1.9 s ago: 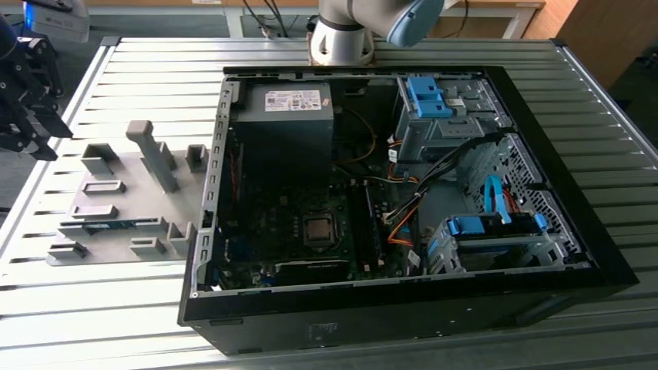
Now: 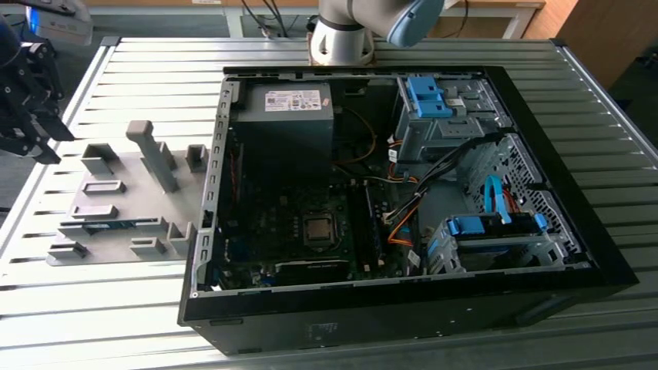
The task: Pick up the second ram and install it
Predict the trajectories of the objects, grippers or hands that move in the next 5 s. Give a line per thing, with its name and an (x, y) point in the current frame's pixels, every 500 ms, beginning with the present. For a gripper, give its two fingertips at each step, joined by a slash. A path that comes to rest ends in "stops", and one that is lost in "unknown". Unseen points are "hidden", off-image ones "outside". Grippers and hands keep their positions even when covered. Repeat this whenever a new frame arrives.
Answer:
gripper: (64, 138)/(51, 159) (66, 141)/(54, 162) (67, 147)/(56, 169) (68, 153)/(57, 175) (72, 158)/(61, 180) (74, 163)/(64, 184) (76, 166)/(66, 187) (78, 170)/(69, 191) (80, 173)/(71, 194) (81, 176)/(72, 197) (84, 180)/(75, 201)

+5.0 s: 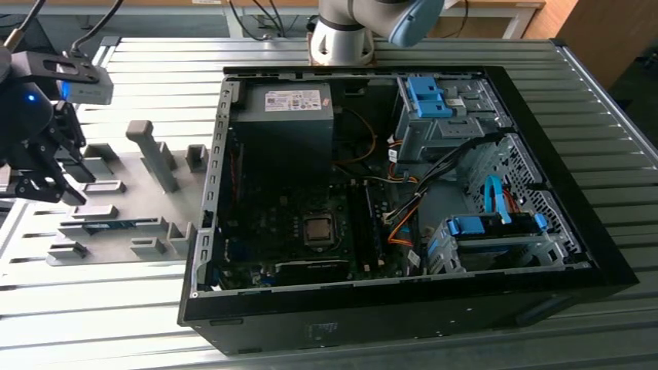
gripper: (84, 180)/(75, 201) (87, 184)/(78, 205) (87, 185)/(78, 206) (88, 187)/(79, 207) (90, 191)/(82, 211) (91, 193)/(83, 213) (92, 193)/(83, 214) (94, 195)/(85, 216) (96, 198)/(87, 219) stops

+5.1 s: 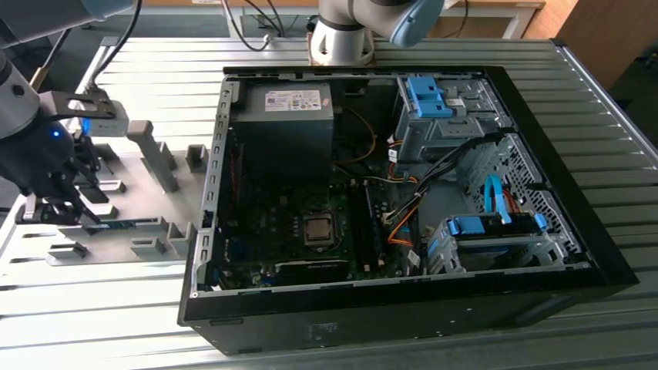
gripper: (97, 200)/(89, 221) (98, 203)/(91, 223) (99, 204)/(91, 224) (100, 204)/(92, 225) (101, 206)/(93, 226) (102, 208)/(95, 228) stops

